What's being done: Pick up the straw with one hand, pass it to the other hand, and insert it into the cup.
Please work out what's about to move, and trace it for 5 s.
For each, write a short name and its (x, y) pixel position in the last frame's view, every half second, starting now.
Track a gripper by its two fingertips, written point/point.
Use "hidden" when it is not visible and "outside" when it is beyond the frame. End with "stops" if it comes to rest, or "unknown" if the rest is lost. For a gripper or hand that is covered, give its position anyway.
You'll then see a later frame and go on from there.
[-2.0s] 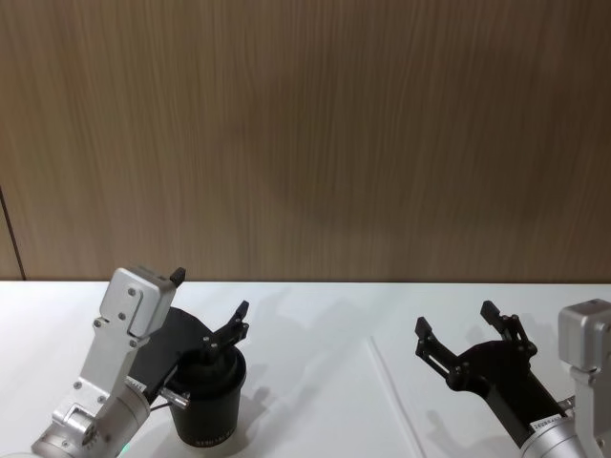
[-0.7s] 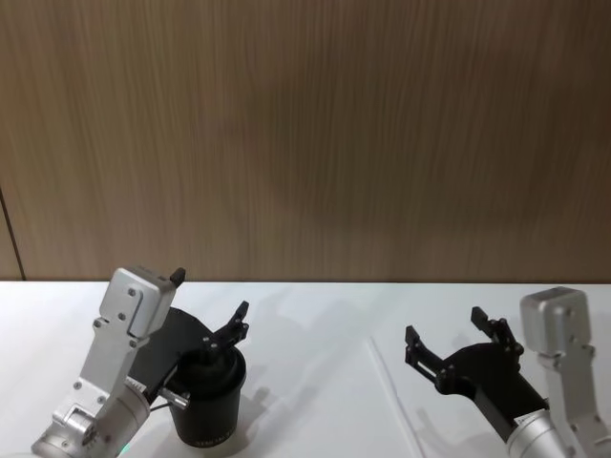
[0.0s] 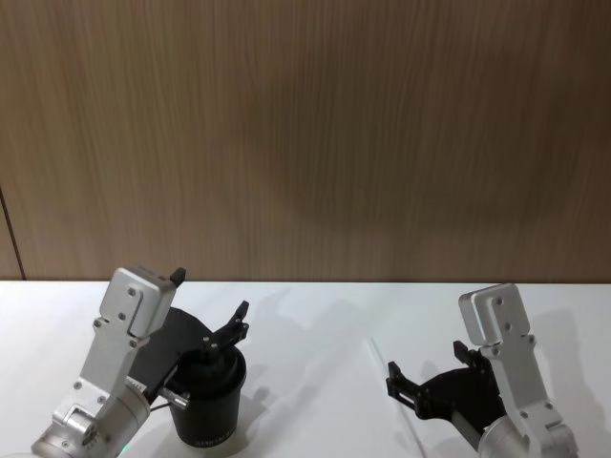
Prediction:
white straw: (394, 398) (394, 398) (394, 398) (394, 398) (394, 398) (394, 398) (394, 398) (383, 400) (390, 377) (386, 306) (362, 248)
robot's right gripper: (395, 367)/(457, 345) (400, 388)/(463, 366) (396, 405)/(457, 381) (395, 422)/(455, 398) (393, 428)/(452, 405) (399, 429)/(437, 413) (408, 431)/(419, 426) (411, 431)/(412, 430) (415, 408)/(417, 407) (417, 347)/(419, 346) (395, 299)/(397, 298)

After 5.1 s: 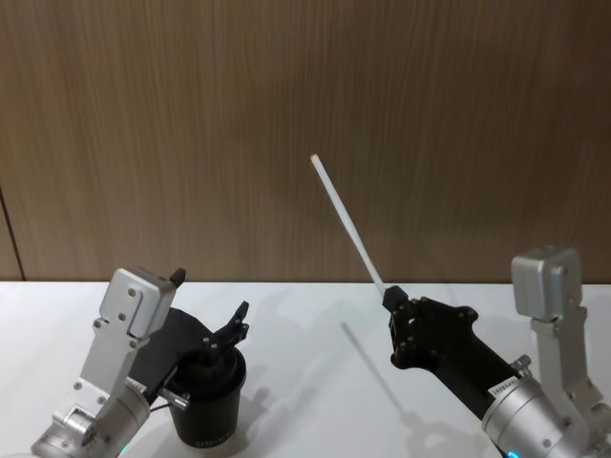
white straw: (356, 238) (324, 195) (289, 174) (265, 166) (258, 162) stops
robot's left gripper: (183, 270)/(243, 303) (183, 270)/(243, 303) (183, 270)/(243, 303) (183, 270)/(243, 303) (175, 256)/(237, 288) (161, 220)/(226, 251) (166, 196)/(227, 224) (185, 177)/(238, 200) (201, 158)/(246, 171) (219, 152)/(257, 157) (234, 145)/(269, 146)
robot's right gripper: (390, 290)/(392, 290) (362, 252)/(364, 250) (334, 232)/(335, 231) (311, 225)/(313, 223) (304, 221)/(306, 220) stops

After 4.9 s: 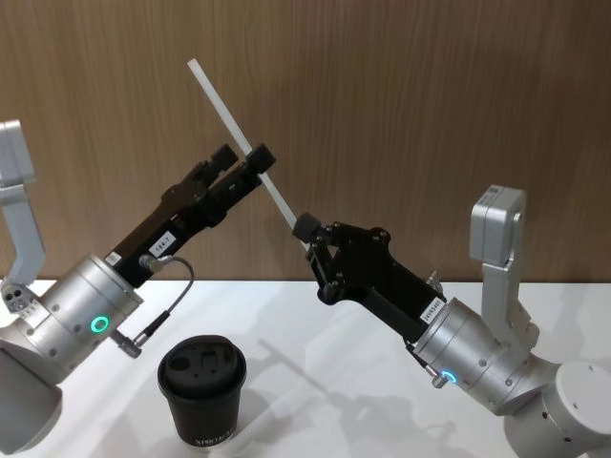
white straw: (255, 161) (255, 161) (255, 162) (254, 162) (248, 163) (243, 159) (243, 167) (231, 177) (201, 194) (161, 214) (158, 227)
robot's left gripper: (231, 147)/(267, 148) (244, 141)/(280, 140) (259, 137)/(282, 136) (262, 136)/(268, 135) (256, 137)/(258, 137) (256, 137)/(257, 136) (257, 144)/(258, 144) (246, 155)/(248, 156) (217, 171)/(220, 172) (178, 190)/(180, 192) (171, 202)/(173, 204)
robot's right gripper: (301, 219)/(302, 218) (301, 219)/(302, 218) (301, 219)/(302, 218) (301, 219)/(302, 218) (300, 219)/(302, 218) (288, 223)/(307, 209) (275, 233)/(317, 199) (272, 237)/(322, 197) stops

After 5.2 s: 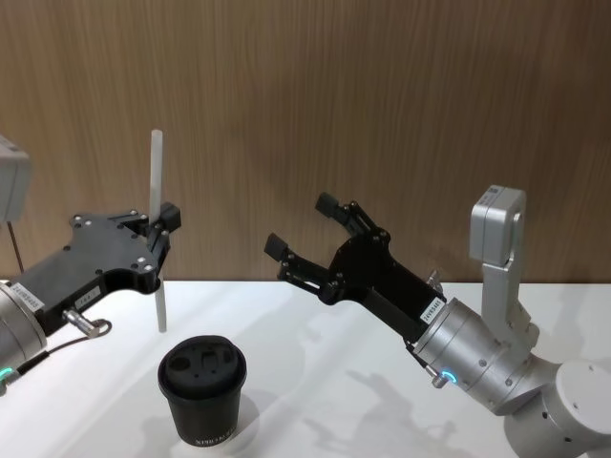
white straw: (157, 232) (160, 249) (164, 267) (167, 266) (173, 271) (177, 276) (176, 284) (177, 308) (179, 340) stops
robot's left gripper: (173, 208)/(175, 209) (177, 229)/(179, 231) (180, 242)/(182, 243) (182, 241)/(184, 242) (188, 246)/(190, 247) (192, 252)/(194, 253) (191, 261)/(193, 262) (188, 272)/(200, 279) (175, 267)/(211, 289) (156, 252)/(212, 288) (143, 217)/(206, 259)

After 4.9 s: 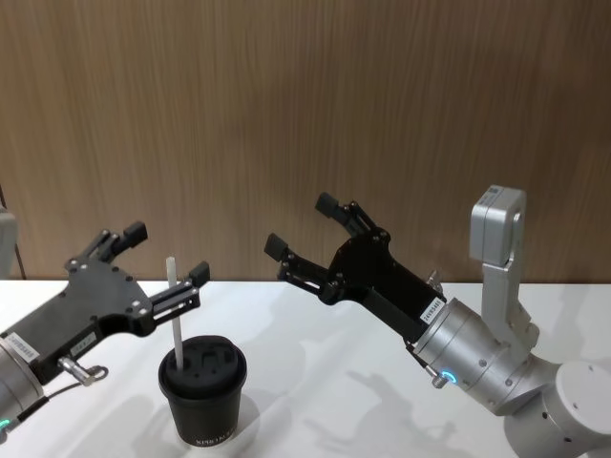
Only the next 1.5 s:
robot's left gripper: (144, 224)/(205, 265) (162, 212)/(227, 260) (194, 232)/(257, 282) (212, 250)/(273, 299)
robot's right gripper: (272, 237)/(322, 197) (295, 241)/(346, 199) (341, 264)/(391, 221) (357, 275)/(405, 232)

